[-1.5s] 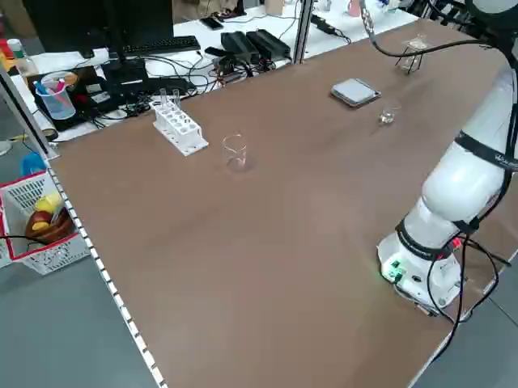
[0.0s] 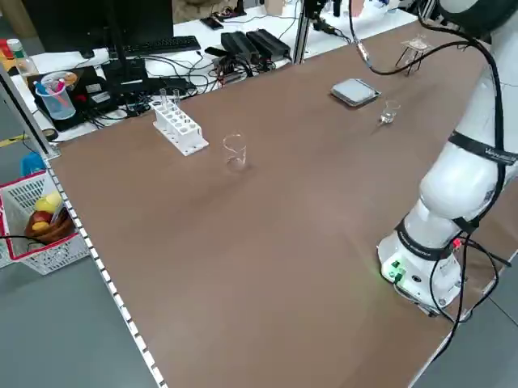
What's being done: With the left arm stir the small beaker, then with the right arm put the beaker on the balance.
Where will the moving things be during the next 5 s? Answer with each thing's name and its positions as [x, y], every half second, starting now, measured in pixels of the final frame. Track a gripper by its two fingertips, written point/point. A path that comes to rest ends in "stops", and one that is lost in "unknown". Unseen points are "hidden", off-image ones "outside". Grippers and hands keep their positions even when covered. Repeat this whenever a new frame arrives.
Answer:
left gripper: [316, 20]/[337, 16] [338, 46]/[355, 38] [360, 72]/[373, 60] [372, 89]/[384, 75] [381, 100]/[391, 86] [383, 104]/[393, 90] [386, 108]/[395, 94] stops

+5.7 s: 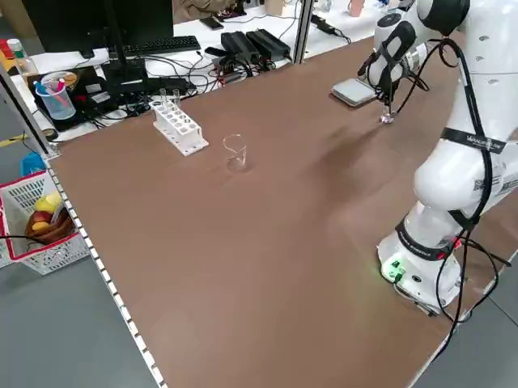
glass stirring rod: [387, 109] [387, 109] [387, 109] [388, 108] [389, 106] [390, 103] [391, 101] [393, 98] [395, 96] stops
left gripper: [386, 105]/[392, 97] [387, 103]/[390, 99] [388, 103]/[389, 101] [388, 102]/[389, 100] [389, 99]/[391, 98] [392, 97]/[393, 95] [394, 94]/[395, 92] [396, 90]/[398, 89] [398, 87]/[400, 86] [400, 84]/[402, 83] [401, 88]/[404, 87]

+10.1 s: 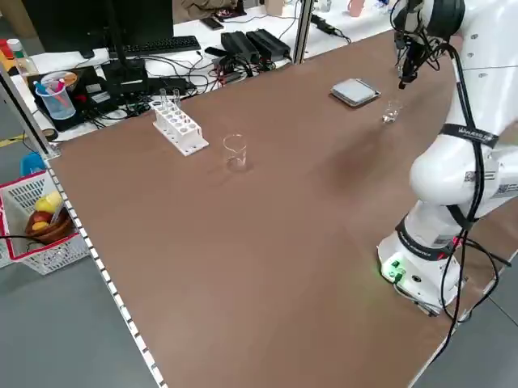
glass stirring rod: [397, 98] [396, 99] [395, 100] [395, 99] [397, 95] [398, 92] [401, 87] [393, 79] [367, 67] [324, 80] [282, 92]
left gripper: [400, 88]/[403, 89] [399, 89]/[402, 90] [399, 90]/[402, 91] [398, 89]/[402, 90] [399, 86]/[403, 86] [400, 82]/[404, 82] [402, 77]/[406, 78] [393, 70]/[397, 70] [367, 57]/[371, 57] [323, 70]/[327, 70] [280, 83]/[284, 82]

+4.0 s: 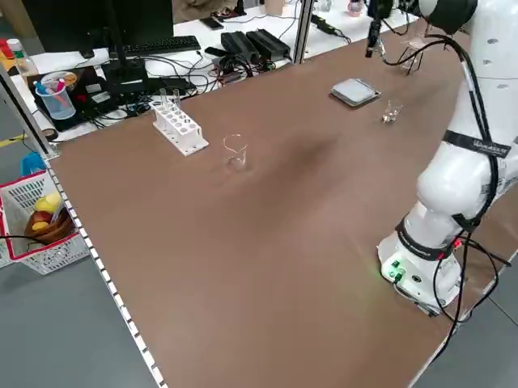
glass stirring rod: [367, 67] [324, 80] [282, 92] [247, 105] [239, 121] [235, 130] [232, 139] [232, 144] [232, 149] [231, 153] [230, 154]
left gripper: [367, 57]/[371, 57] [323, 70]/[327, 70] [280, 83]/[284, 82] [243, 96]/[248, 96] [235, 111]/[239, 111] [230, 120]/[235, 120] [227, 129]/[231, 128] [226, 135]/[230, 135] [225, 141]/[230, 140] [223, 145]/[229, 139] [217, 137]/[224, 127]

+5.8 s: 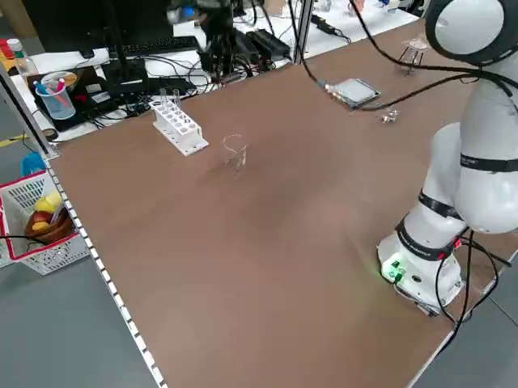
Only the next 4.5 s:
left gripper: [216, 83]/[229, 73] [245, 45]/[263, 36] [263, 22]/[284, 14] outside outside outside outside outside outside outside
right gripper: outside outside outside outside outside [402, 34]/[418, 39] [402, 50]/[419, 57] [401, 65]/[418, 74] [398, 78]/[415, 88] [397, 86]/[413, 96]

